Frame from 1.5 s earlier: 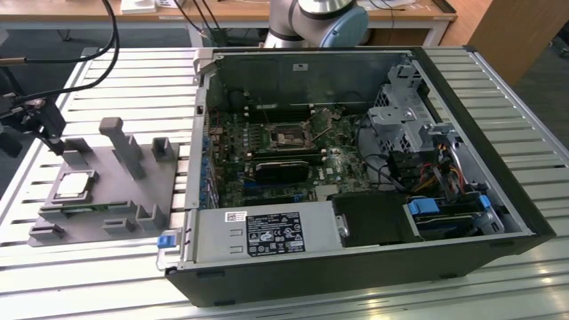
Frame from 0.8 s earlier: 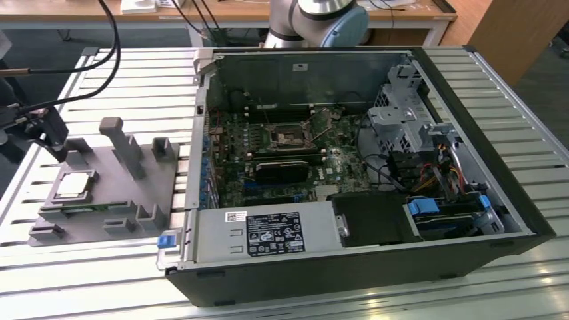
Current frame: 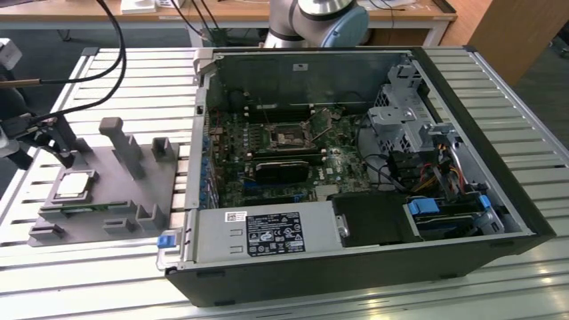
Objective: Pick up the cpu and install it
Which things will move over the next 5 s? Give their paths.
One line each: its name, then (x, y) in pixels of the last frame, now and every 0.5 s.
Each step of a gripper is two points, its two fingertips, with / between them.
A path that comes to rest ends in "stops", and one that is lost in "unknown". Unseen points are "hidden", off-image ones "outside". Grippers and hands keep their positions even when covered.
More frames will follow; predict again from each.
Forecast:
gripper: (77, 185)/(40, 187) (81, 187)/(44, 190) (84, 190)/(47, 193) (86, 192)/(50, 195) (88, 194)/(52, 197) (90, 196)/(55, 199) (92, 197)/(57, 200) (93, 198)/(59, 202) (94, 199)/(59, 203) (96, 201)/(61, 204) (98, 202)/(64, 205)

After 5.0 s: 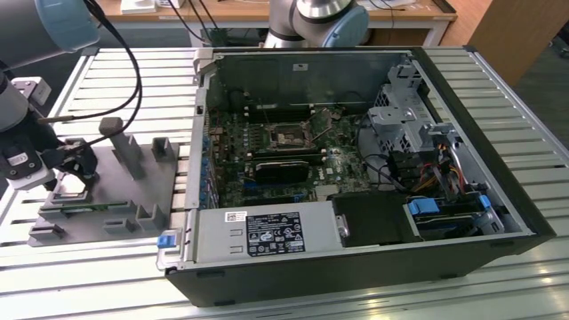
square silver CPU: (73, 185) (73, 185) (73, 185) (73, 185) (73, 185) (72, 184) (70, 182) (66, 179) (64, 177) (61, 173) (58, 170)
gripper: (98, 202)/(64, 205) (96, 203)/(67, 206) (97, 203)/(67, 206) (97, 203)/(67, 205) (97, 203)/(68, 205) (95, 203)/(69, 205) (93, 200)/(67, 203) (90, 198)/(64, 201) (88, 196)/(62, 198) (87, 194)/(60, 196) (83, 190)/(56, 193)

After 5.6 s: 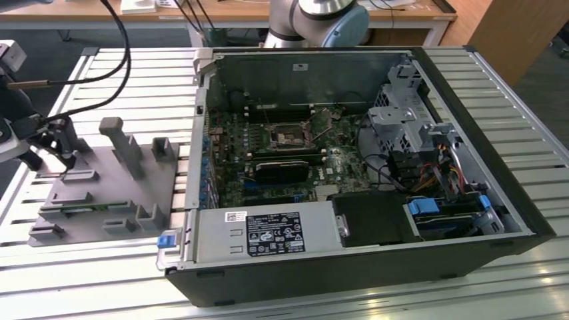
square silver CPU: (52, 164) (49, 161) (45, 157) (42, 154) (40, 152) (37, 149) (35, 147) (33, 146) (32, 144) (30, 143) (27, 140)
gripper: (79, 186)/(51, 188) (75, 182)/(47, 185) (72, 179)/(43, 181) (69, 175)/(40, 178) (67, 173)/(37, 176) (66, 172)/(36, 175) (64, 171)/(34, 173) (63, 169)/(33, 172) (62, 168)/(31, 170) stops

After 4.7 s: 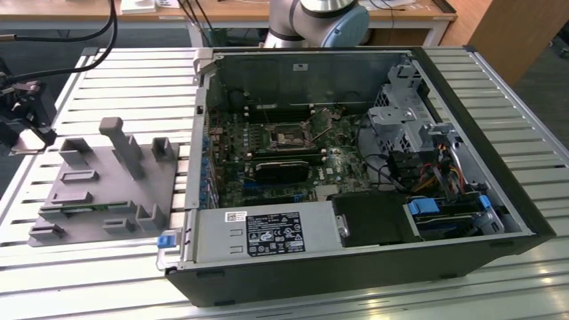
square silver CPU: (28, 141) (27, 139) (24, 137) (22, 135) (20, 133) (18, 131) (16, 129) (14, 127) (13, 126) (11, 123) (9, 121)
gripper: (60, 166)/(29, 169) (58, 164)/(27, 167) (56, 162)/(25, 165) (55, 161)/(23, 163) (54, 159)/(22, 162) (52, 158)/(20, 160) (50, 155)/(17, 158) (48, 154)/(16, 156) (47, 152)/(14, 155) (45, 151)/(12, 153) (44, 149)/(10, 152)

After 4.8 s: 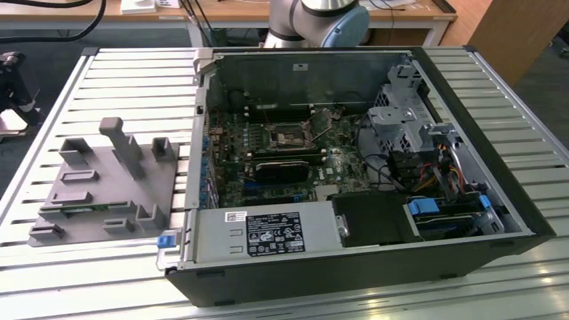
square silver CPU: (10, 122) (8, 120) (5, 117) (2, 114) (0, 110) (0, 108) (0, 104) (0, 100) hidden hidden hidden
gripper: (44, 150)/(11, 152) (43, 148)/(9, 150) (41, 146)/(7, 149) (39, 144)/(5, 146) (36, 141)/(2, 143) (33, 138)/outside (30, 134)/outside (25, 129)/outside (21, 124)/outside (16, 119)/outside (16, 117)/outside

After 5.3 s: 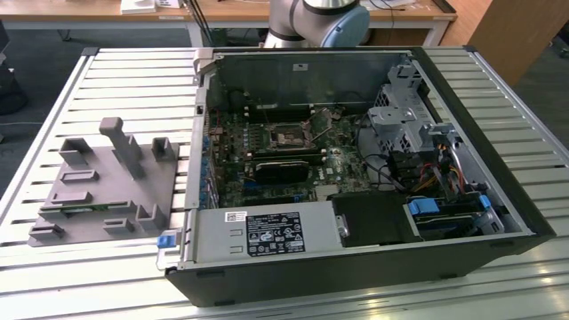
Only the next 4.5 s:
square silver CPU: hidden hidden (0, 82) (0, 80) (0, 78) (3, 78) (7, 77) (12, 77) (20, 77) (24, 77)
gripper: (19, 116)/outside (24, 115)/outside (28, 114)/outside (32, 113)/outside (37, 112)/outside (40, 112)/(2, 114) (44, 111)/(6, 114) (48, 111)/(11, 114) (54, 111)/(17, 113) (61, 110)/(24, 113)

